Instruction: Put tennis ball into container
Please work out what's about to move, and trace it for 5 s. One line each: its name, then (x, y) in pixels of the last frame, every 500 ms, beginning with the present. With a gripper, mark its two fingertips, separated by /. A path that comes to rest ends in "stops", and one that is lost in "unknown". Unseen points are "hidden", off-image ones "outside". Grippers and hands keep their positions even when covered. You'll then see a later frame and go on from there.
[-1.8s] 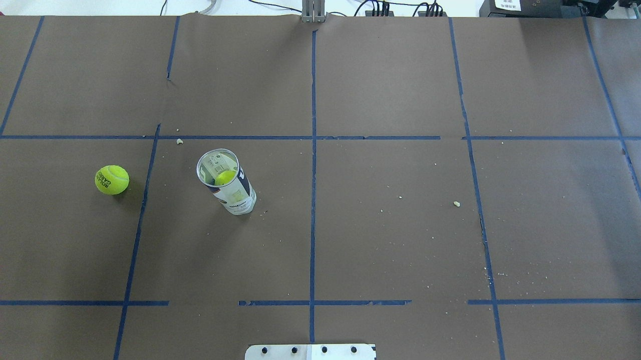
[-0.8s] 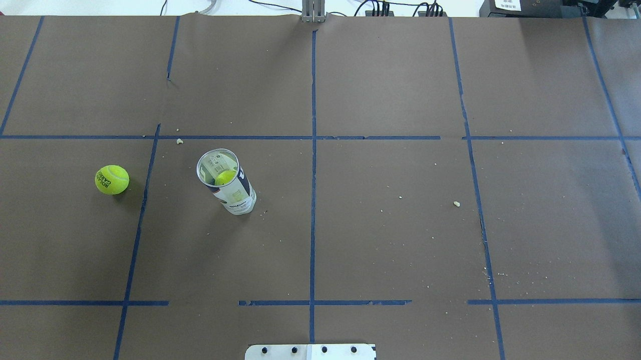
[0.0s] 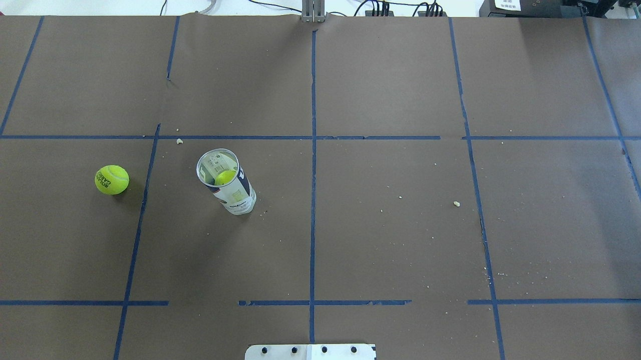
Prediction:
robot's left gripper: outside outside/(19, 102) (41, 136)/(83, 132) (72, 156)/(112, 153) (84, 169)/(123, 167) (88, 174)/(125, 172) (91, 178)/(128, 176) (93, 178)/(130, 177) (96, 183)/(132, 182) (102, 184)/(132, 183) (106, 178)/(132, 178)

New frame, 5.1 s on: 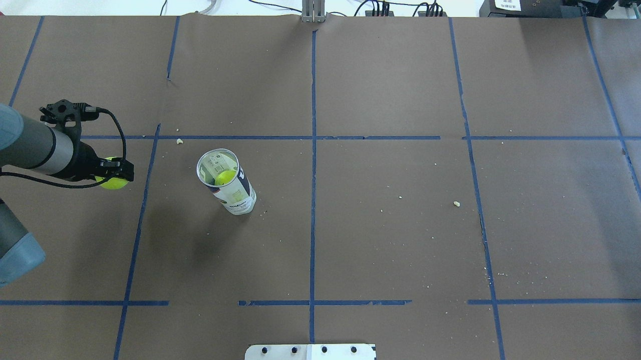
yellow tennis ball: (112, 173) (99, 157) (135, 152) (177, 148) (200, 152) (210, 160) (217, 167) stops
robot's left gripper: (104, 178)/(131, 177) (87, 163)/(119, 161) (114, 142)/(147, 137) (169, 151)/(201, 143) (191, 162)/(223, 152) (198, 163)/(230, 154) (197, 163)/(232, 153) (190, 163)/(235, 150) (167, 153)/(214, 146) (88, 125)/(134, 131) outside

